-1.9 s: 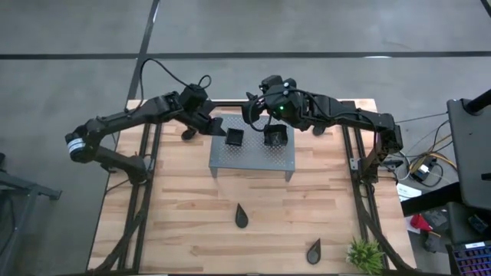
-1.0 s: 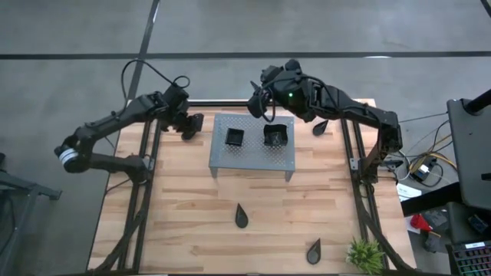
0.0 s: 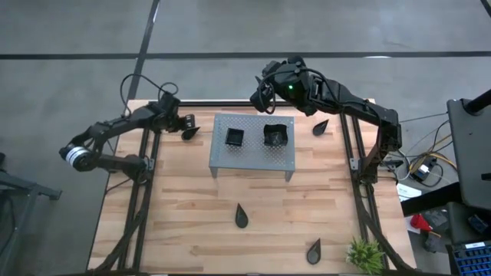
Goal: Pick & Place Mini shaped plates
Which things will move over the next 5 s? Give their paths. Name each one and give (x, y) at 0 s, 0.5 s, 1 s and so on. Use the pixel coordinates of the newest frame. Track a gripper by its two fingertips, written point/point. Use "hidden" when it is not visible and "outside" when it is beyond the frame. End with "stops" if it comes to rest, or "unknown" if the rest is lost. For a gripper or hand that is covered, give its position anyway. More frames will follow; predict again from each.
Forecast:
black teardrop plate: (189, 133) (189, 133) (189, 133) (190, 133) (192, 133) (193, 133) (194, 133) (195, 131) (196, 130) (196, 125) (198, 120)
robot's left gripper: (183, 127)/(188, 126) (183, 128)/(188, 128) (184, 129)/(188, 130) (185, 131)/(189, 132) (187, 133)/(188, 133) (188, 131)/(188, 131) (189, 126)/(192, 127) (188, 131)/(193, 132) (192, 133)/(193, 133) (192, 128)/(192, 128) (194, 119)/(194, 119)

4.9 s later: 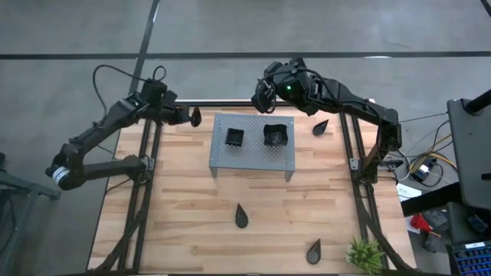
black teardrop plate: (196, 117) (208, 130) (217, 143) (227, 149) (238, 149) (246, 151) stops
robot's left gripper: (192, 120)/(192, 120) (204, 132)/(204, 132) (210, 148)/(210, 148) (223, 145)/(223, 145) (235, 146)/(235, 146) (242, 148)/(242, 148) (242, 151)/(242, 151) (242, 150)/(242, 150) (243, 146)/(244, 150) (236, 146)/(237, 150) (221, 138)/(223, 141)
robot's right gripper: (258, 80)/(268, 71) (261, 92)/(271, 84) (260, 96)/(269, 87) (262, 101)/(271, 91) (266, 101)/(276, 92) (277, 94)/(287, 85) (277, 93)/(287, 85) (277, 93)/(287, 85) (275, 96)/(286, 88) (272, 133)/(280, 125) (292, 204)/(296, 192)

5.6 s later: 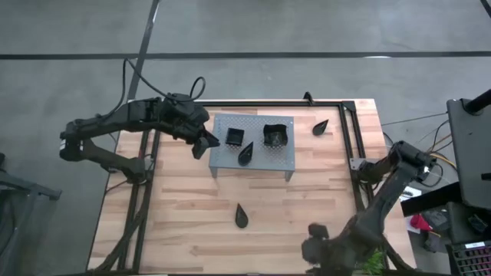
black teardrop plate: hidden hidden (314, 253) (314, 253) (314, 253) (311, 250) (304, 235) (288, 216) (269, 186) (262, 167) (260, 162)
robot's left gripper: (217, 141)/(219, 144) (218, 143)/(220, 146) (219, 144)/(220, 147) (220, 147)/(221, 150) (220, 148)/(221, 151) (220, 148)/(221, 151) (220, 148)/(221, 151) (227, 162)/(227, 165) (235, 176)/(235, 180) (239, 170)/(240, 173) (244, 153)/(245, 157)
robot's right gripper: (306, 272)/(304, 258) outside/(323, 262) (315, 268)/(321, 259) (318, 261)/(324, 257) (318, 256)/(324, 254) (319, 253)/(320, 253) (311, 239)/(311, 239) (295, 217)/(295, 217) (277, 187)/(277, 187) (269, 166)/(269, 166) (267, 163)/(267, 163)

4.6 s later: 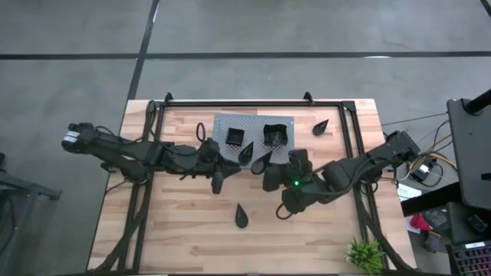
black teardrop plate: (261, 163) (259, 162) (259, 162) (258, 163) (255, 162) (245, 156) stops
robot's left gripper: (239, 166)/(241, 169) (247, 154)/(248, 157) (253, 156)/(254, 160) (254, 158)/(255, 162) (253, 156)/(253, 156) (244, 151)/(244, 151) (240, 145)/(240, 145) (243, 147)/(243, 147) (243, 147)/(243, 147) (242, 145)/(244, 147) (243, 135)/(245, 137)
robot's right gripper: (268, 164)/(268, 164) (267, 163)/(267, 163) (266, 163)/(266, 163) (265, 163)/(265, 163) (263, 163)/(263, 163) (260, 160)/(266, 158) (268, 151)/(277, 145) (279, 142)/(287, 135) (278, 142)/(286, 135) (278, 139)/(286, 132) (296, 137)/(305, 132)

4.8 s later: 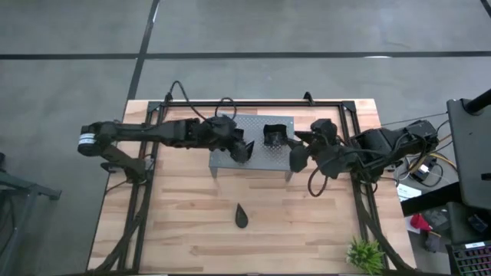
black teardrop plate: hidden (320, 128) (320, 128) (320, 128) (320, 128) (320, 128) (320, 128) (320, 128) (320, 128) (319, 124) (317, 115)
robot's left gripper: (242, 141)/(245, 143) (239, 130)/(241, 133) (229, 124)/(229, 126) (225, 120)/(225, 122) stops
robot's right gripper: (284, 139)/(293, 133) (314, 125)/(323, 125) (323, 129)/(329, 135) (324, 132)/(328, 139) (327, 130)/(328, 137) (328, 125)/(331, 133) (321, 124)/(325, 131) (323, 127)/(325, 132) (323, 130)/(324, 131) (321, 130)/(321, 130) (321, 118)/(321, 118)

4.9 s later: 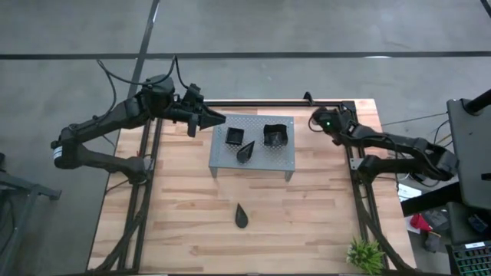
black teardrop plate: (320, 117) (306, 110) (282, 123) (256, 146) (241, 153) stops
robot's left gripper: (225, 118)/(225, 120) (224, 118)/(225, 121) (224, 117)/(224, 120) (218, 116)/(218, 118) (211, 115)/(211, 118) (210, 116)/(209, 119) (210, 116)/(209, 120) (209, 118)/(209, 120) (209, 117)/(208, 120) (207, 120)/(207, 123) (206, 123)/(206, 126)
robot's right gripper: (321, 121)/(321, 121) (312, 109)/(312, 109) (286, 122)/(286, 122) (258, 148)/(258, 148) (249, 153)/(249, 153) (251, 153)/(251, 153) (251, 152)/(251, 152) (251, 151)/(251, 151) (248, 150)/(252, 151) (243, 154)/(249, 155) (234, 197)/(238, 194)

